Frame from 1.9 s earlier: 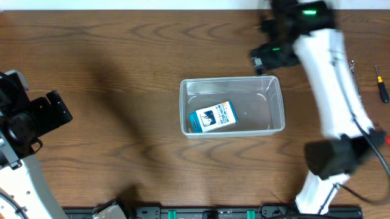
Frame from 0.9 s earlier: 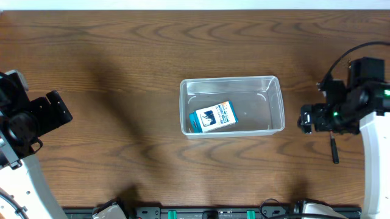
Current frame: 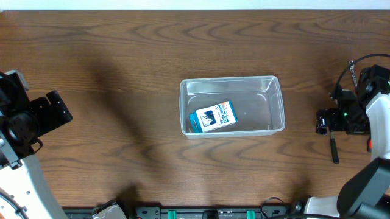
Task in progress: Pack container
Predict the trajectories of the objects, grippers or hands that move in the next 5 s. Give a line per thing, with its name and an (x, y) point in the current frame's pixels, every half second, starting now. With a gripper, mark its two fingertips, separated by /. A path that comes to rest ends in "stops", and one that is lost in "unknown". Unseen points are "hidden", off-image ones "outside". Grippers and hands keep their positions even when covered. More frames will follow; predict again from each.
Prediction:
robot's right gripper: (317, 131)/(348, 132) (319, 123)/(347, 120) (319, 123)/(347, 119) (316, 123)/(344, 121) (316, 122)/(344, 122) (316, 121)/(344, 121) (314, 125)/(341, 125) (313, 125)/(341, 125) (312, 126)/(339, 126) (314, 125)/(338, 126) (321, 125)/(332, 125)

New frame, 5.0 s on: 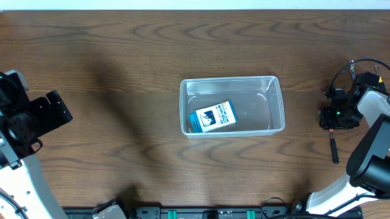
small hammer with orange and black handle: (331, 134) (331, 134) (329, 135) (339, 124) (334, 88) (277, 71) (255, 82) (244, 94) (241, 105) (234, 110) (232, 110)
robot's right gripper: (321, 125)/(332, 125) (323, 124)/(330, 124) (325, 124)/(328, 124) (335, 113)/(337, 113) (327, 74)/(329, 74) (265, 61)/(266, 60) (232, 74)/(232, 72) (231, 94)/(232, 92) (228, 102)/(229, 98) (227, 99)/(228, 96) (258, 75)/(285, 52)

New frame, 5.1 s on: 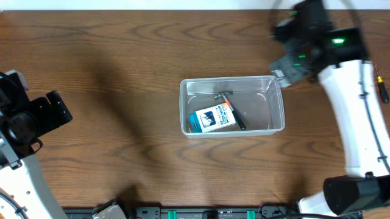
robot's right gripper: (280, 73)/(312, 55) (339, 65)/(378, 67) (346, 76)/(378, 80) (353, 64)/(384, 61) (345, 82)/(372, 82) (352, 86)/(379, 89) (349, 81)/(376, 82) (349, 82)/(375, 82) (346, 86)/(373, 86) (341, 88)/(367, 88) (344, 88)/(364, 87)

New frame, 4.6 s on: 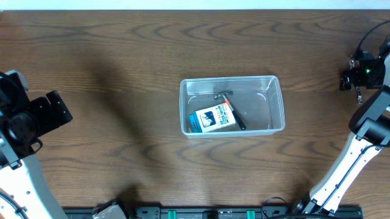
silver wrench: (355, 82) (355, 82) (355, 82) (355, 78) (344, 56) (293, 31) (233, 44) (210, 80) (209, 100) (209, 102) (209, 105)
robot's right gripper: (341, 88)/(367, 88) (345, 88)/(363, 87) (351, 87)/(358, 87) (353, 88)/(355, 88) (357, 56)/(358, 56) (291, 32)/(292, 31) (234, 44)/(235, 43) (212, 89)/(213, 87) (216, 106)/(216, 105) (215, 106)/(216, 104) (220, 109)/(223, 102)

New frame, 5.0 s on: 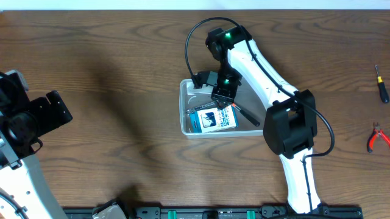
robot's right gripper: (220, 109)/(223, 102) (228, 108)/(238, 87) (301, 62)/(334, 46) (388, 56)/outside outside (379, 101)/outside (380, 88)/outside (371, 86)/outside (365, 90)/outside (375, 94)/outside (378, 88)/outside

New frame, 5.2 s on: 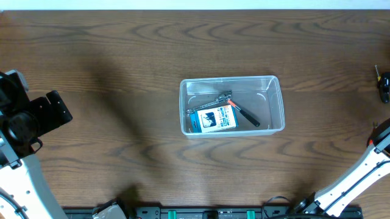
robot's right gripper: (379, 84)/outside (370, 81)/outside (368, 79)/outside (368, 79)/outside (368, 80)/outside (369, 80)/outside (369, 80)/outside (365, 83)/outside (366, 83)/outside (371, 83)/(388, 84) (372, 86)/(386, 87)

